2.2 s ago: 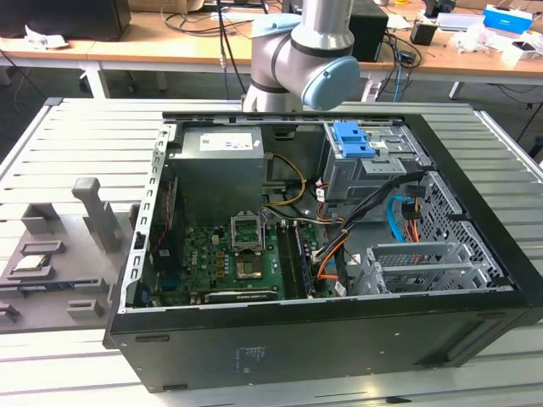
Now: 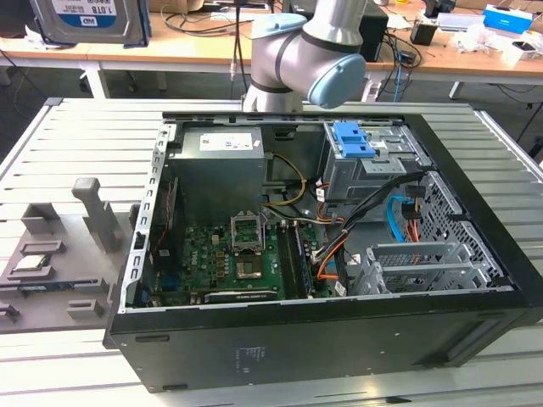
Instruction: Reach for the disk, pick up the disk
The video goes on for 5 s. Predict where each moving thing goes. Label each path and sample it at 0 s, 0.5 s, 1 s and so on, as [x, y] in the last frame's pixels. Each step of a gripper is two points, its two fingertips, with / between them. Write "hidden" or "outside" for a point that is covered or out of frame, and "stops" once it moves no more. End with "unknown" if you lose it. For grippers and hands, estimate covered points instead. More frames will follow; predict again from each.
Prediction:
hard disk in blue caddy: [90, 17] [101, 21] [115, 25] [125, 30] [134, 35] [144, 41] [153, 48] [163, 55] [172, 63] [183, 71] [195, 82]
black two-finger gripper: outside outside outside outside outside [109, 3]/[115, 0] [119, 13]/[125, 9] [132, 27]/[137, 21] [144, 40]/[149, 32] [157, 54]/[161, 44] [171, 68]/[175, 58]

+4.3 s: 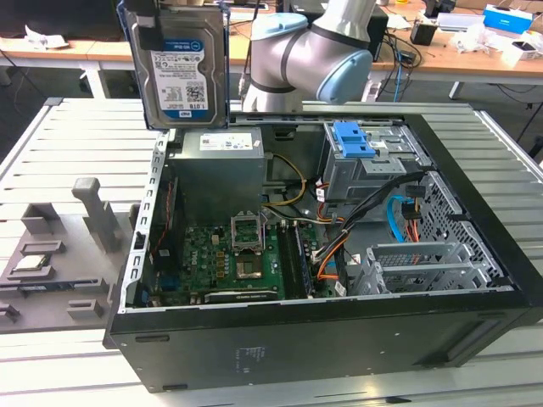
hard disk in blue caddy: [178, 67] [190, 78] [199, 86] [206, 93] [206, 93] [206, 89] [205, 82] [205, 82] [204, 89] [203, 95] [202, 102]
black two-finger gripper: [152, 48]/[156, 39] [166, 62]/[169, 52] [176, 73]/[179, 62] [184, 81]/[187, 70] [184, 81]/[187, 70] [184, 77]/[186, 65] [183, 70]/[186, 58] [183, 70]/[186, 58] [181, 77]/[184, 65] [180, 83]/[183, 71] [178, 91]/[181, 78]

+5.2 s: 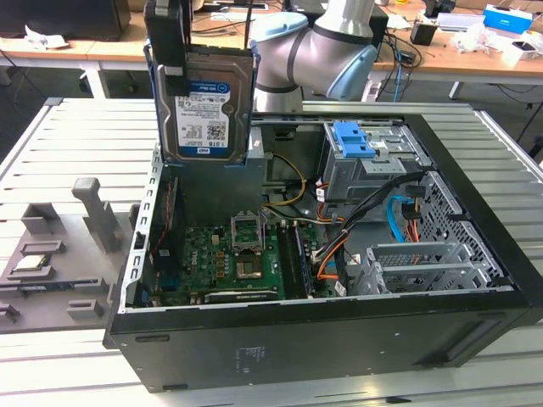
hard disk in blue caddy: [202, 104] [201, 112] [200, 121] [199, 130] [198, 139] [197, 148] [196, 157] [195, 168] [194, 180] [197, 189] [212, 192]
black two-finger gripper: [177, 94]/[181, 81] [175, 103]/[179, 89] [174, 111]/[178, 98] [172, 121]/[176, 107] [170, 131]/[174, 116] [168, 141]/[172, 125] [166, 152]/[170, 135] [163, 164]/[168, 146] [160, 177]/[165, 157] [161, 188]/[166, 167] [178, 190]/[182, 169]

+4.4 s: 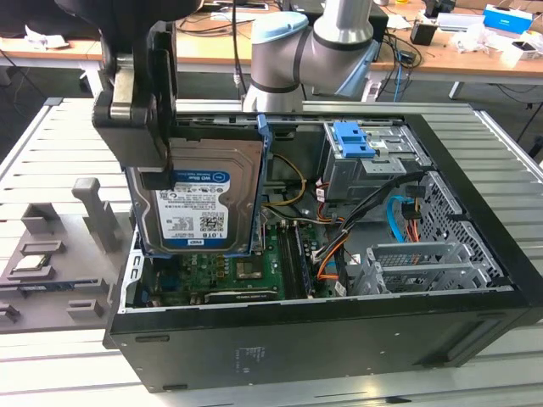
hard disk in blue caddy: [194, 189] [209, 191] [225, 193] [240, 195] [255, 197] [282, 197] [310, 196] [334, 195] [358, 195] [382, 194] [406, 193]
black two-finger gripper: [158, 187]/[163, 166] [174, 190]/[179, 168] [191, 192]/[194, 171] [208, 195]/[210, 173] [224, 197]/[226, 175] [253, 197]/[253, 175] [284, 197]/[282, 175] [310, 196]/[306, 174] [337, 195]/[331, 173] [364, 195]/[356, 173] [390, 194]/[381, 172]

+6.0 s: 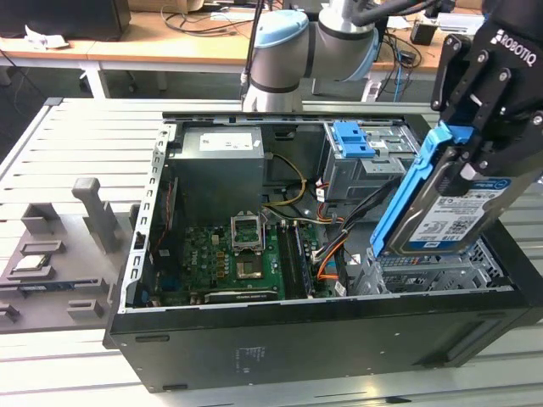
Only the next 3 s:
hard disk in blue caddy: [462, 191] [482, 191] [498, 191] [504, 190] [500, 191] [488, 192] [478, 193]
black two-finger gripper: [453, 193]/[440, 171] [478, 193]/[463, 171] [499, 193]/[482, 171] [510, 192]/[493, 170] [507, 193]/[490, 171] [494, 196]/[477, 174] [484, 198]/[467, 176]

